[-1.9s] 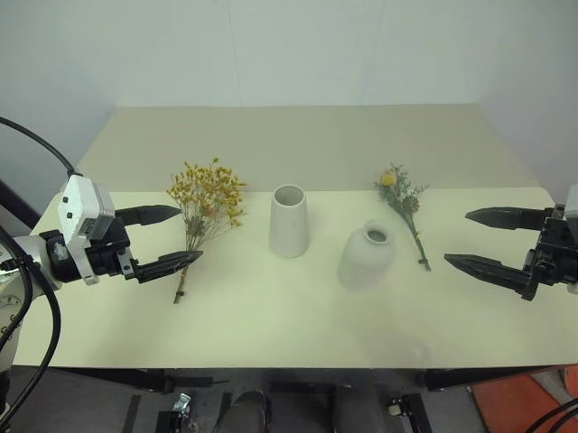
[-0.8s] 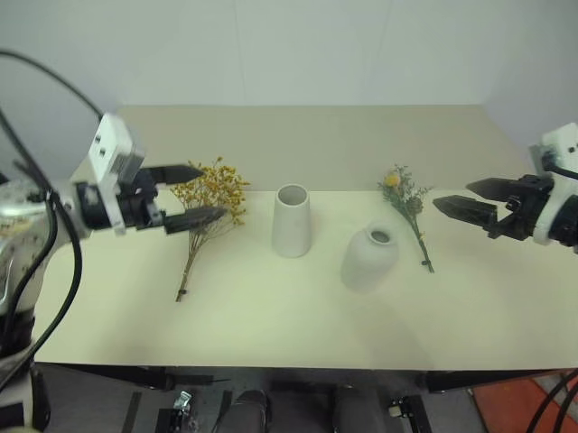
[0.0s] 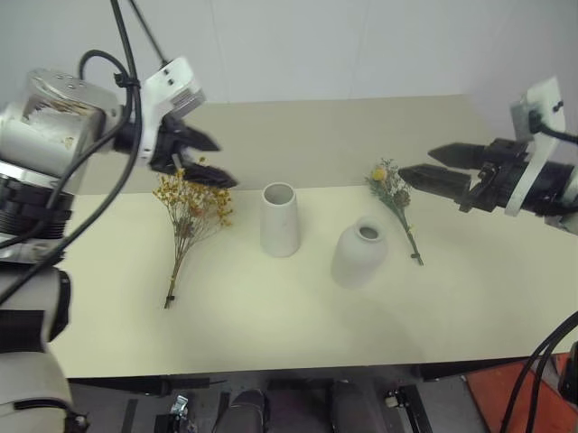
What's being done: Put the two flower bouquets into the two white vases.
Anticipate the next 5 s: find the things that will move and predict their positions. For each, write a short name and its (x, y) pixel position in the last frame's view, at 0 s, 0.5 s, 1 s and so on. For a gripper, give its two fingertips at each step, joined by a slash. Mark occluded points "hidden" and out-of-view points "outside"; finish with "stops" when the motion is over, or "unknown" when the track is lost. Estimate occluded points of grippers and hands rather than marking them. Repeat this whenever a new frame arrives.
yellow dried flower bouquet: (190, 219) (190, 219) (190, 219) (189, 218) (189, 211) (204, 92) (245, 22) (273, 47) (273, 60) (274, 104) (298, 126)
left gripper: (221, 150)/(238, 184) (140, 188)/(162, 218) (159, 226)/(176, 261) (171, 247)/(179, 265) (177, 249)/(182, 256) (201, 158)/(203, 163) (264, 91)/(265, 96) (290, 130)/(291, 134) (289, 140)/(290, 144) (287, 175)/(288, 179) (285, 164)/(306, 183)
right gripper: (427, 152)/(397, 171) (382, 130)/(362, 156) (337, 151)/(333, 193) (330, 152)/(329, 197) (328, 154)/(328, 199) (333, 152)/(331, 197) (325, 154)/(320, 195) stops

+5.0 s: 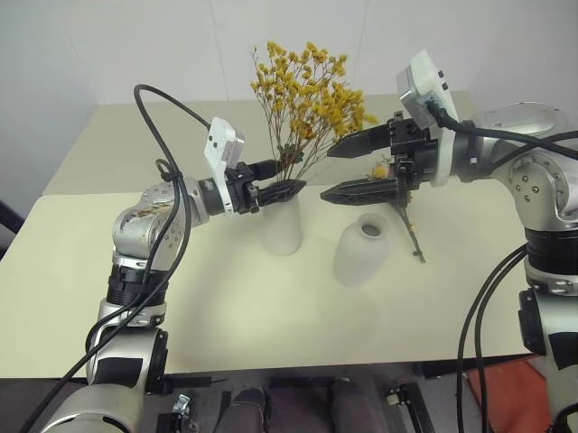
yellow dried flower bouquet: (298, 126) (284, 144) (284, 144) (274, 144) stops
green bouquet with yellow ball flower: (396, 201) (396, 201) (396, 201) (390, 196) (390, 196) (387, 196) (417, 97) (440, 58) (418, 72) (391, 96) (378, 115)
left gripper: (285, 164)/(306, 183) (228, 183)/(255, 215) (256, 179)/(266, 223) (317, 194)/(322, 235) (328, 195)/(340, 230) (327, 189)/(343, 224) (322, 189)/(339, 221) (322, 189)/(336, 224) (321, 191)/(334, 227) (321, 194)/(332, 231) (322, 197)/(333, 234)
right gripper: (326, 153)/(320, 196) (331, 156)/(324, 197) (380, 166)/(370, 200) (416, 173)/(389, 189) (398, 200)/(382, 220) (390, 218)/(387, 223) (417, 137)/(415, 142) (409, 104)/(406, 109) (386, 130)/(383, 135) (368, 161)/(365, 166) (364, 179)/(361, 183)

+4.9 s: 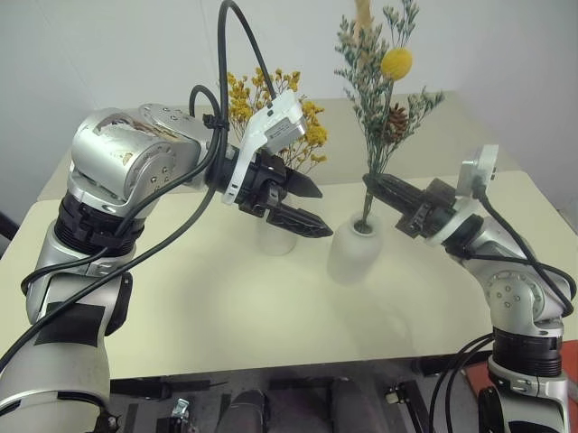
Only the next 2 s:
green bouquet with yellow ball flower: (381, 110) (366, 133) (361, 162) (375, 176) (377, 178)
left gripper: (322, 197)/(333, 234) (322, 198)/(331, 236) (320, 198)/(330, 236) (321, 200)/(331, 238) (268, 200)/(279, 238)
right gripper: (365, 175)/(362, 179) (360, 195)/(358, 198) (365, 196)/(347, 212) (402, 197)/(375, 226) (430, 202)/(408, 237)

